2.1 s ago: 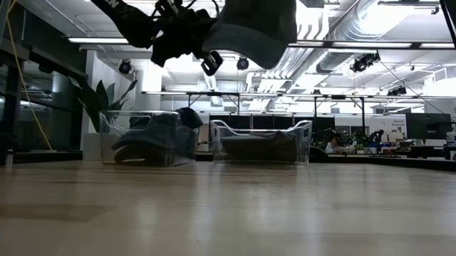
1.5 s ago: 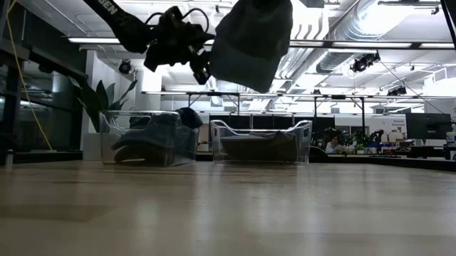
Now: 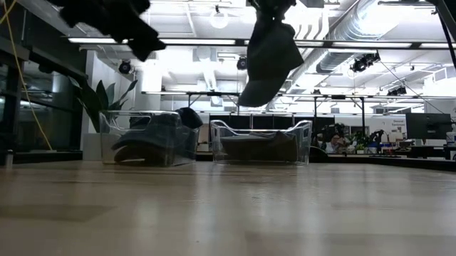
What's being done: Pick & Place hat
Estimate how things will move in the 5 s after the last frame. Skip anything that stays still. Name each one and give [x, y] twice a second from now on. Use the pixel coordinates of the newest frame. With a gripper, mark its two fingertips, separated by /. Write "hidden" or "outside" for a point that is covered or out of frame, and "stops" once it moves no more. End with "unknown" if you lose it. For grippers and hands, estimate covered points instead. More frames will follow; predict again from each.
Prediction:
gray baseball cap: [271, 61] [261, 86] [256, 92] [251, 101] [255, 108] [258, 115] [260, 120] stops
robot's left gripper: [166, 47]/[159, 36] [137, 34]/[130, 23] [130, 40]/[122, 29] [128, 35]/[119, 23] [126, 42]/[117, 30] [128, 44]/[120, 33] stops
robot's right gripper: [250, 44]/[250, 44] [243, 64]/[243, 64] [238, 69]/[238, 69] [231, 83]/[231, 83] [253, 97]/[253, 97] [253, 109]/[253, 109] [259, 115]/[259, 115] [257, 125]/[257, 125] [265, 128]/[265, 128] [262, 126]/[269, 126] [264, 108]/[276, 111]

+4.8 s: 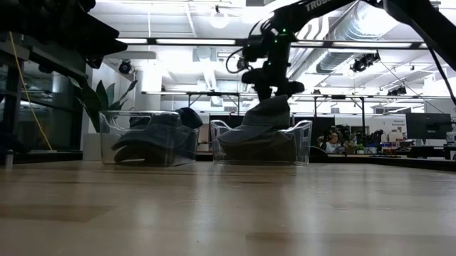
gray baseball cap: [261, 123] [262, 123] [262, 123] [261, 126] [262, 138] [263, 143] [262, 141] stops
robot's left gripper: [126, 47]/[119, 36] [126, 47]/[119, 35] [126, 47]/[119, 36] [126, 47]/[118, 35] [126, 47]/[117, 36] [126, 48]/[118, 36] [125, 52]/[117, 41] [115, 62]/[108, 52] [120, 63]/[112, 52] [120, 70]/[114, 62] [120, 70]/[114, 62]
robot's right gripper: [262, 116]/[273, 118] [273, 100]/[282, 101] [272, 96]/[272, 96] [250, 113]/[250, 113] [263, 146]/[263, 146] [256, 139]/[256, 139] [259, 119]/[259, 119] [264, 83]/[264, 83] [302, 53]/[302, 53] [317, 52]/[317, 52] [324, 51]/[324, 51]

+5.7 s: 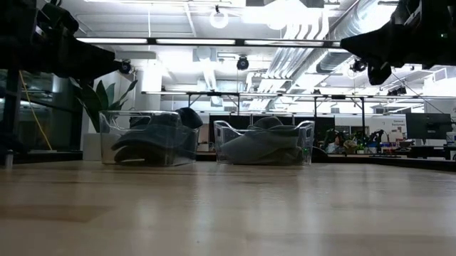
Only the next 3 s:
robot's left gripper: [120, 71]/[114, 63] [120, 70]/[113, 63] [121, 70]/[113, 64] [121, 90]/[113, 87] [118, 91]/[109, 83] stops
robot's right gripper: [341, 39]/[341, 39] [348, 49]/[348, 50] [361, 56]/[361, 56] [371, 53]/[371, 53] stops

